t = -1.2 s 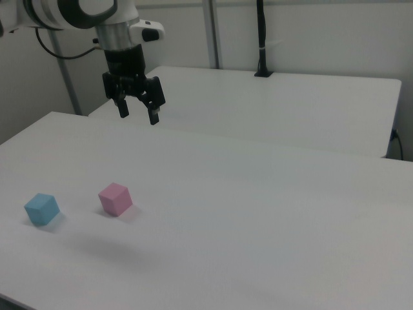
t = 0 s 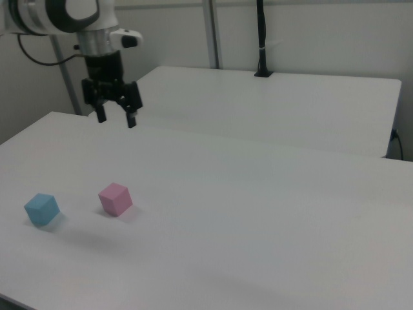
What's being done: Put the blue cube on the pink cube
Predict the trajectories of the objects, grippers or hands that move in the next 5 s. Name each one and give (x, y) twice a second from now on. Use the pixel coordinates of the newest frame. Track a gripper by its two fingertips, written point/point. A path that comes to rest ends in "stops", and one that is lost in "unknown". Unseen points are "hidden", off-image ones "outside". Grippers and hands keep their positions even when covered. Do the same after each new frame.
blue cube: (42, 209) (42, 209) (43, 206) (45, 199) (46, 192) (83, 177) (113, 172) (114, 177) (111, 179) (108, 181) (106, 182)
black robot gripper: (102, 121)/(132, 127) (66, 153)/(93, 156) (43, 174)/(68, 175) (39, 176)/(62, 182) (36, 179)/(56, 188) (72, 167)/(91, 178) (102, 163)/(120, 174) (105, 162)/(124, 172) (105, 150)/(126, 160) (106, 139)/(128, 147) (106, 132)/(129, 139)

